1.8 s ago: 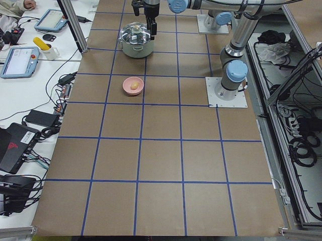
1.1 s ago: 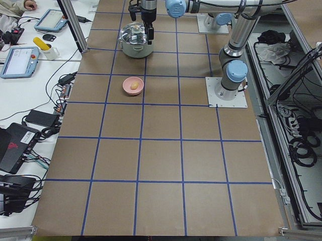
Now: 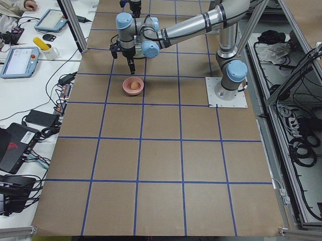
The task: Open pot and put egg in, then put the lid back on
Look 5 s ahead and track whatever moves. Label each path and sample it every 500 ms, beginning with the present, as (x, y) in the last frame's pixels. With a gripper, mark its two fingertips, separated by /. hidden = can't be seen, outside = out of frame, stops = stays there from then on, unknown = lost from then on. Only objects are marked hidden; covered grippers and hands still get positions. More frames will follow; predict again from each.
glass pot lid: (136, 33) (136, 33) (136, 33) (139, 25) (146, 9) hidden hidden hidden hidden hidden hidden
robot's left gripper: (133, 74)/(130, 64) (134, 78)/(131, 68) (133, 81)/(131, 71) (132, 85)/(131, 75) (134, 88)/(134, 79) (134, 89)/(135, 79) (135, 90)/(134, 81) (136, 90)/(133, 81) (137, 90)/(133, 81) (137, 92)/(134, 83) (137, 91)/(135, 85)
robot's right gripper: (135, 29)/(138, 23) (134, 33)/(137, 26) (134, 32)/(136, 28) (134, 30)/(136, 26) (139, 10)/(141, 7) outside outside stops

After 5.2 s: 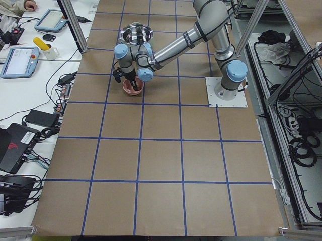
brown egg: (135, 86) (134, 86) (133, 77) (133, 59) (133, 46) (134, 39) (135, 31) (136, 35) (138, 39) (139, 43) hidden
robot's left gripper: (137, 91)/(135, 86) (136, 90)/(134, 86) (134, 87)/(132, 82) (135, 71)/(133, 66) (131, 44)/(131, 39) (130, 31)/(130, 27) (134, 34)/(134, 29) (138, 40)/(138, 36) (139, 39)/(140, 34) (142, 34)/(142, 25) (146, 37)/(143, 27)

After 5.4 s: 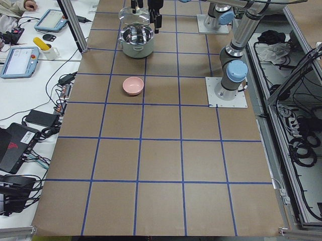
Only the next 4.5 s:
glass pot lid: (134, 16) (135, 27) (135, 32) stops
robot's right gripper: (135, 13)/(136, 10) (132, 28)/(133, 25) (133, 31)/(134, 27) (134, 31)/(135, 28) (134, 32)/(136, 28) (135, 32)/(136, 28) (135, 33)/(137, 29) (135, 32)/(137, 26) (138, 17)/(140, 11) outside

